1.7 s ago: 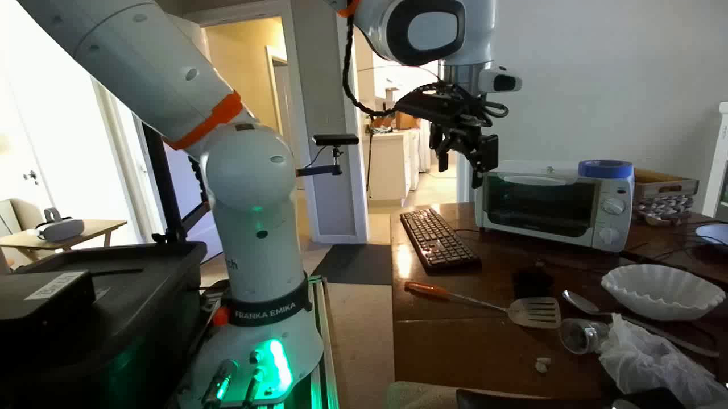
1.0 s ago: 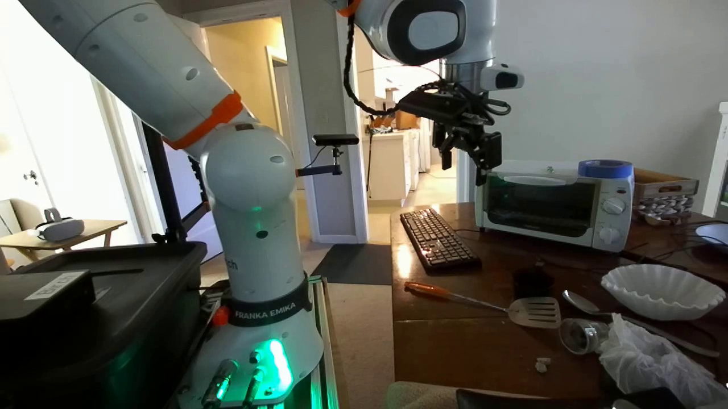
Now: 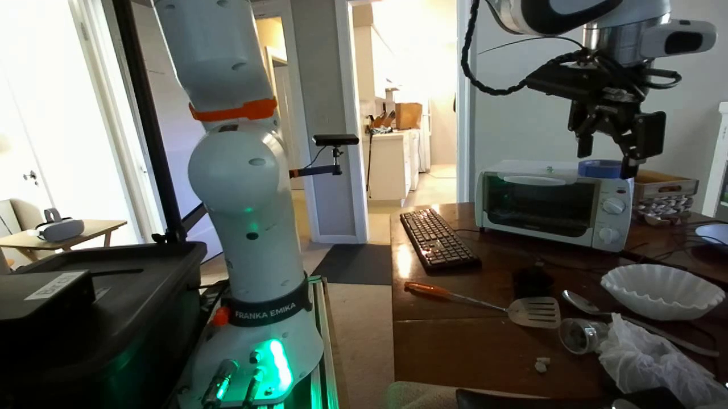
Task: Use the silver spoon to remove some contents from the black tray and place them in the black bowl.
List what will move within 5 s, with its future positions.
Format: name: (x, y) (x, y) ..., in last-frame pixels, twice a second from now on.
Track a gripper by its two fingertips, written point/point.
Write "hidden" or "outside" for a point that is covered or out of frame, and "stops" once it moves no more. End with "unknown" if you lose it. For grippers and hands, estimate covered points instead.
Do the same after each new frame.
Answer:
gripper: (628, 177)/(586, 158) (631, 180)/(590, 160) (635, 202)/(605, 176) (629, 288)/(625, 248) (632, 323)/(647, 279) (622, 361)/(653, 319) outside/(713, 387) outside outside outside outside

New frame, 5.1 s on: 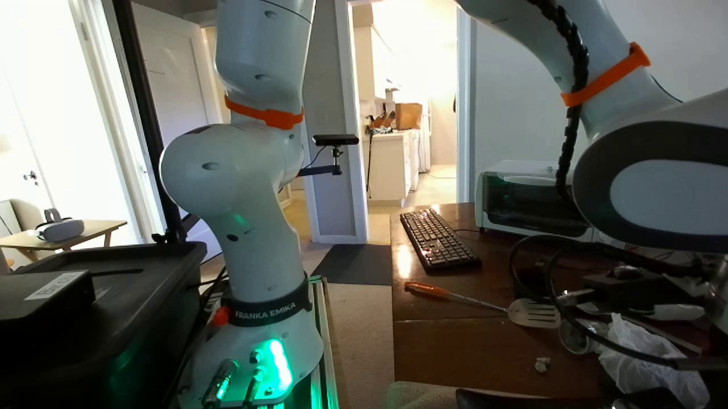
silver serving spoon: (628, 406) (628, 406) (628, 406) (628, 406) (633, 405) (646, 404) hidden hidden hidden hidden hidden

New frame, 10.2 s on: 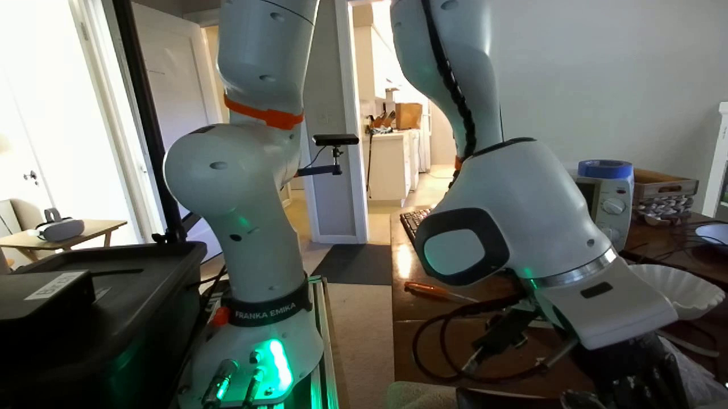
silver serving spoon: hidden hidden hidden hidden (705, 297) (700, 281) (684, 263) (654, 242) (623, 220) (608, 227) (603, 229)
gripper: outside outside outside outside outside outside (719, 277)/(719, 276) (674, 245)/(673, 244) (629, 229)/(628, 228) (622, 235)/(621, 234) (613, 238)/(613, 238)

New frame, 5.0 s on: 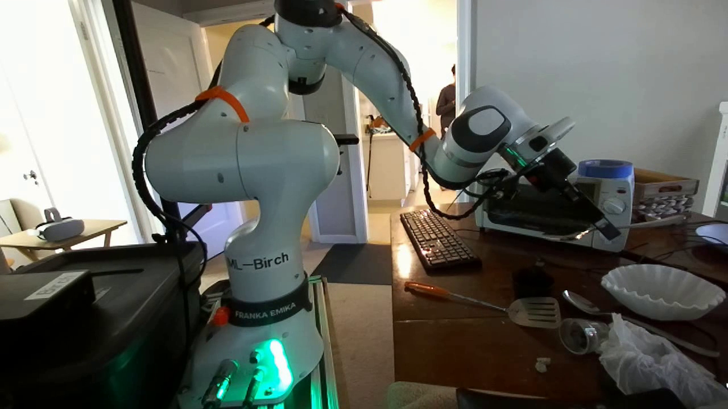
silver serving spoon: (603, 229) (599, 233) (595, 237) (592, 239) (590, 239) (590, 234) (590, 229) (589, 225) (592, 219) (594, 213) (596, 207)
gripper: (613, 238)/(613, 238) (603, 241)/(602, 240) (599, 245)/(598, 244) (603, 250)/(602, 249) (596, 247)/(596, 247) (596, 246)/(596, 246) (600, 239)/(600, 240) (598, 231)/(598, 232) (602, 222)/(602, 223) (605, 214)/(606, 215) (606, 208)/(607, 210)

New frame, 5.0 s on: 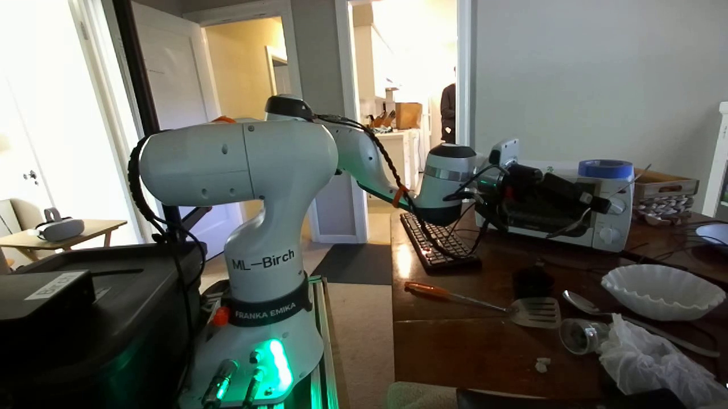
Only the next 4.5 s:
silver serving spoon: (596, 207) (594, 202) (591, 197) (602, 203) (613, 210) (620, 221) (608, 219) (591, 220) (572, 225) (548, 252)
gripper: (606, 208)/(607, 210) (604, 204)/(604, 205) (603, 199)/(604, 201) (603, 200)/(604, 201) (623, 212)/(624, 213) (627, 236)/(629, 235) (608, 233)/(609, 230) (589, 227)/(589, 224) (571, 234)/(570, 231) (545, 259)/(544, 257)

